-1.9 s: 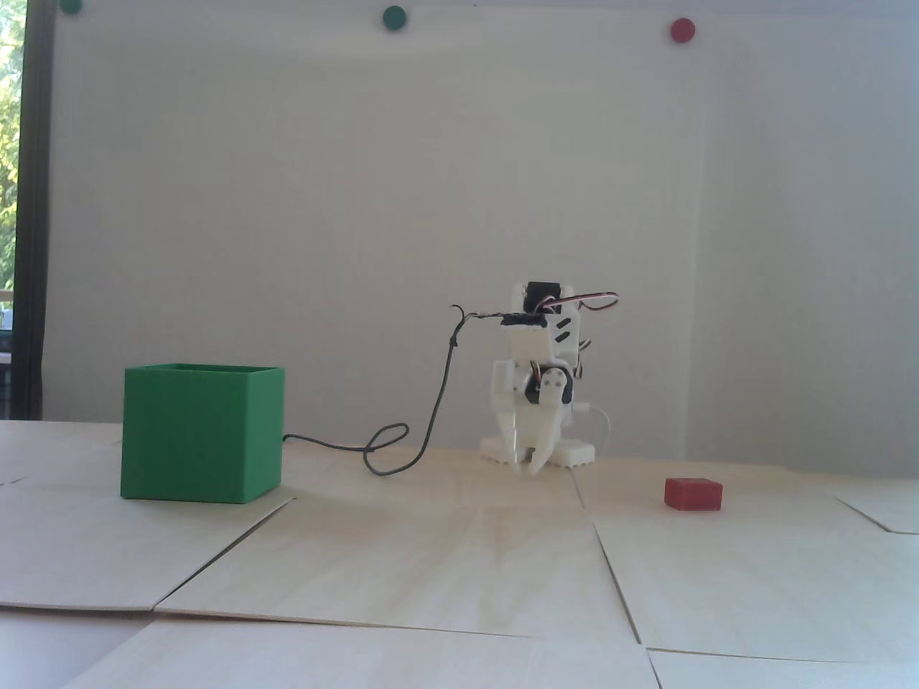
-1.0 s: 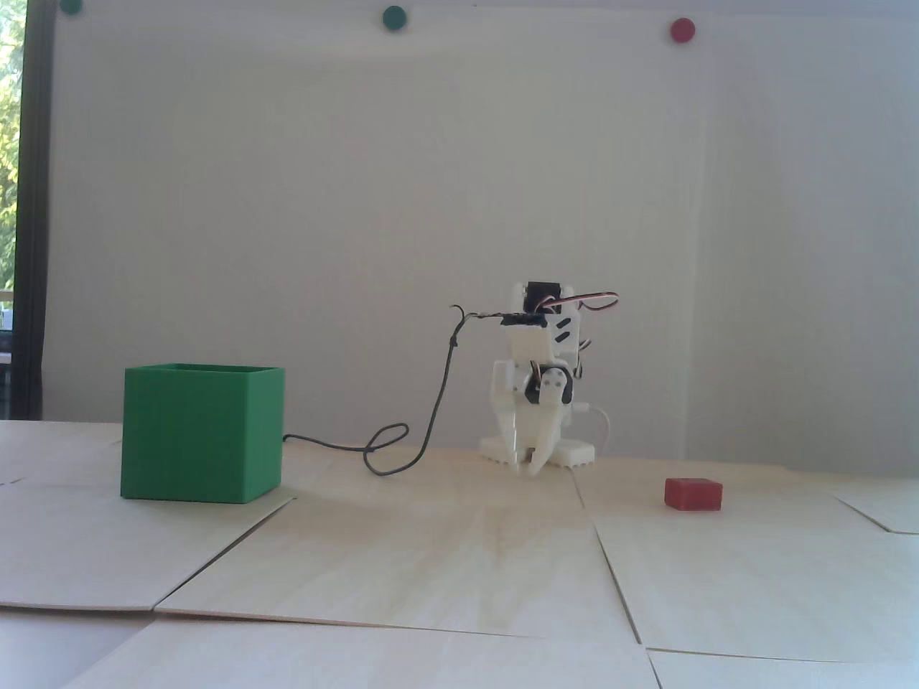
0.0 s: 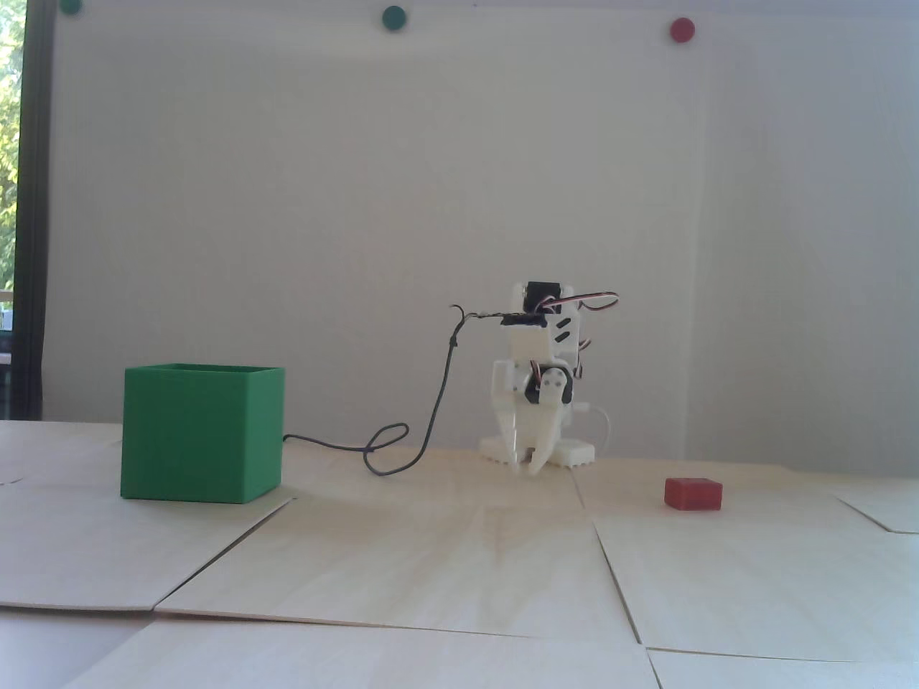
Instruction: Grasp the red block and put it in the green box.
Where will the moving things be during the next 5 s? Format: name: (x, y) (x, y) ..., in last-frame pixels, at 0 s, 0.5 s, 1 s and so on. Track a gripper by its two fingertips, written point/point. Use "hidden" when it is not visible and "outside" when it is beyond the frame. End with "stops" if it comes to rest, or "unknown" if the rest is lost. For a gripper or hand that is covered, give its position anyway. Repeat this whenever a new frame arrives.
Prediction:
gripper: (525, 463)/(525, 463) (525, 463)/(525, 463) (528, 458)/(528, 458) (547, 403)/(547, 403) (524, 428)/(525, 428) (539, 456)/(539, 456) (604, 455)/(604, 455) (610, 454)/(610, 454) (630, 450)/(630, 451) (655, 437)/(656, 437) (661, 455)/(680, 455)

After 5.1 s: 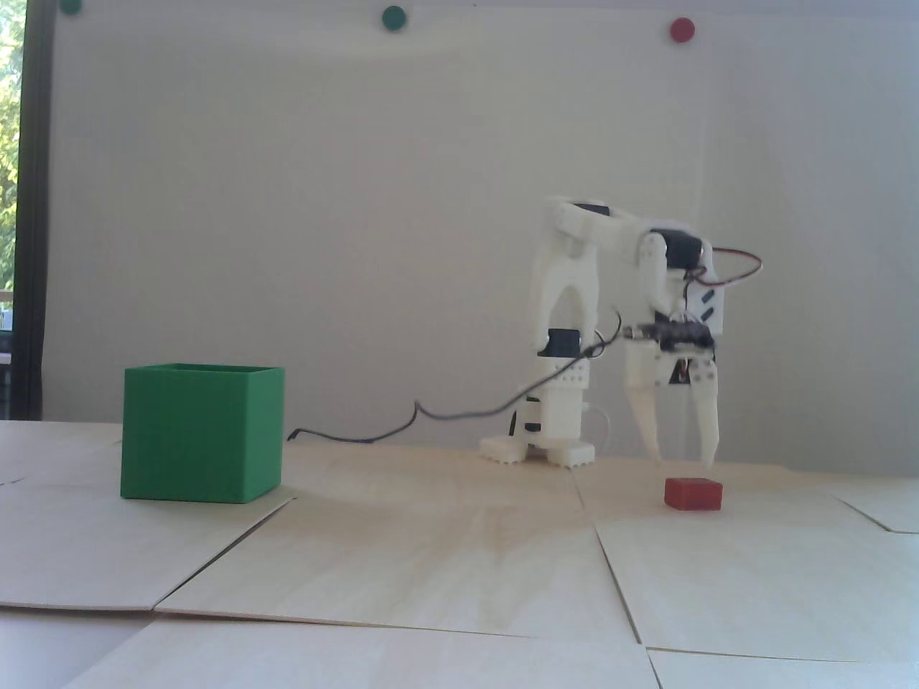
gripper: (661, 466)/(683, 467) (658, 482)/(712, 486) (620, 484)/(677, 490) (610, 483)/(667, 488) (622, 512)/(681, 515) (633, 479)/(690, 482) (639, 479)/(693, 482) (639, 481)/(690, 482) (639, 491)/(689, 492) (633, 500)/(687, 501) (628, 498)/(662, 498)

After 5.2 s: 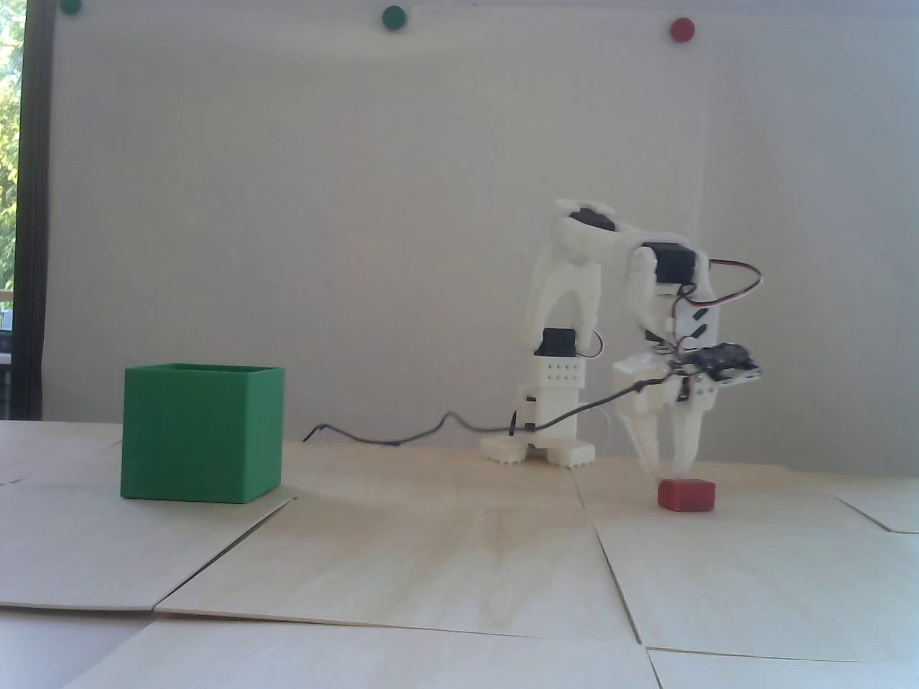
red block: (686, 495) (722, 500) (727, 501) (727, 501) (727, 501) (727, 501) (727, 501) (727, 501) (725, 501) stops
gripper: (632, 493)/(638, 493) (632, 518)/(689, 519) (614, 518)/(680, 521) (613, 522)/(678, 525) (615, 441)/(678, 444) (630, 463)/(690, 465) (671, 470)/(734, 469) (728, 470)/(782, 467) (704, 498)/(760, 496) (667, 504)/(728, 504) (651, 505)/(714, 506)

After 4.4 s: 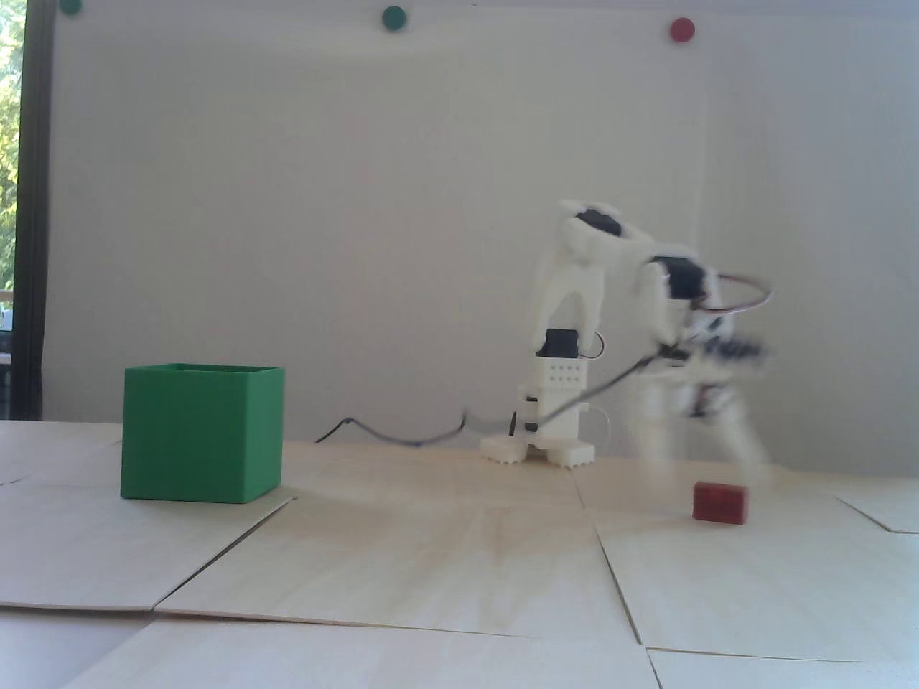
red block: (721, 502) (720, 503) (718, 504) (718, 504) (718, 504) (724, 504) (749, 507) (752, 508) (752, 508) (752, 508) (760, 508)
gripper: (681, 504)/(741, 503) (651, 505)/(714, 505) (683, 505)/(742, 504) (712, 504)/(766, 502) (690, 505)/(754, 504) (701, 505)/(739, 502) (754, 501)/(773, 503) (708, 502)/(734, 506) (721, 504)/(737, 503) (691, 487)/(716, 492) (751, 487)/(762, 488)

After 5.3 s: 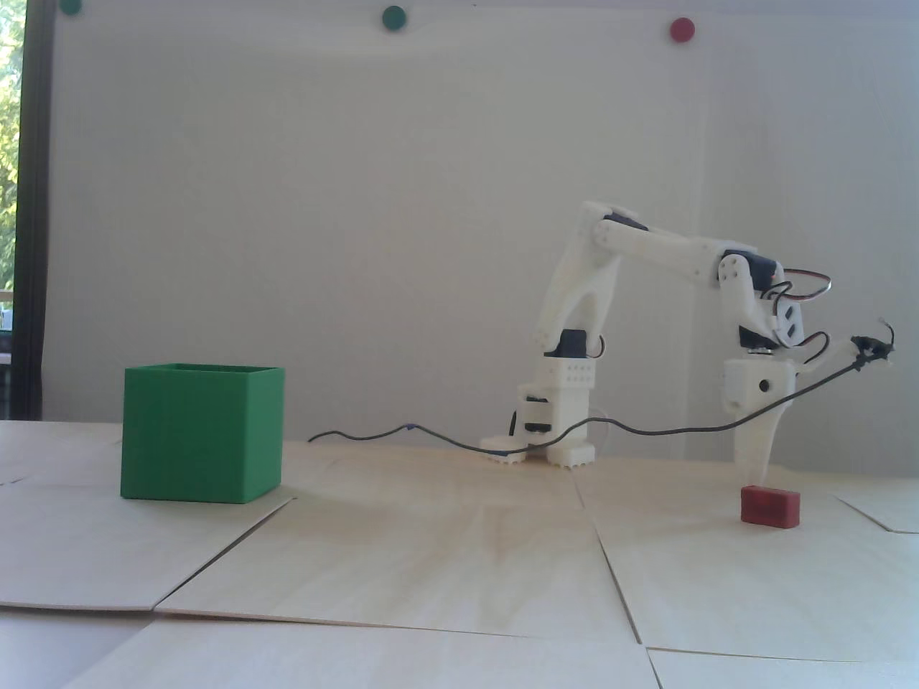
gripper: (779, 490)/(779, 487) (692, 483)/(705, 486) (653, 484)/(670, 482) (626, 448)/(656, 462) (661, 435)/(693, 464) (658, 463)/(690, 489) (681, 426)/(687, 419) (651, 442)/(674, 450) (669, 460)/(691, 471) (715, 437)/(712, 429) (727, 427)/(729, 429)

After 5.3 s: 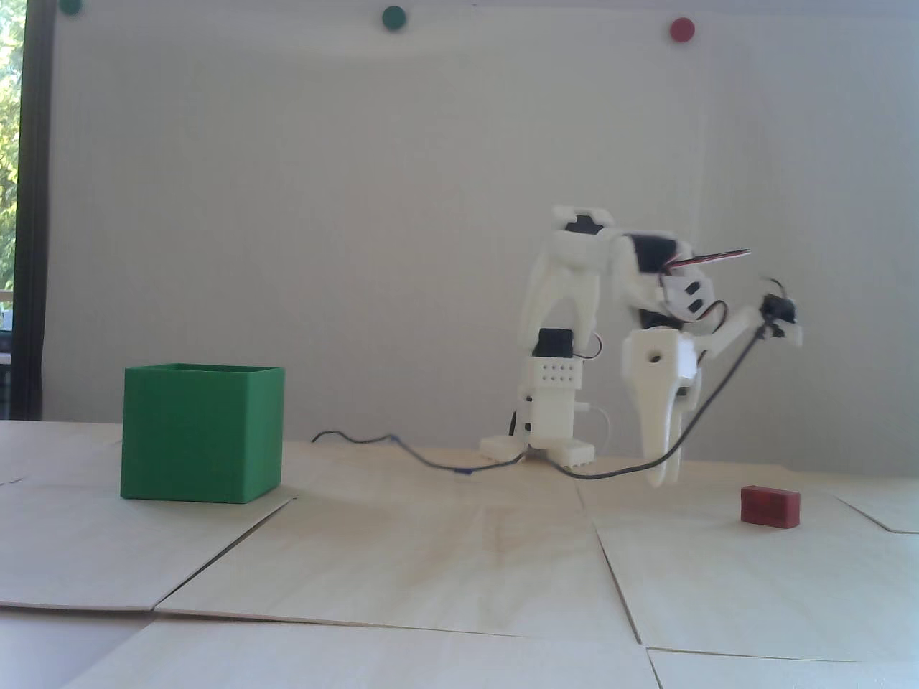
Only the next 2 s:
red block: (770, 507) (770, 507) (776, 507) (787, 507) (795, 507)
gripper: (691, 476)/(714, 493) (667, 470)/(697, 494) (710, 471)/(733, 495) (846, 474)/(839, 491) (786, 494)/(778, 496)

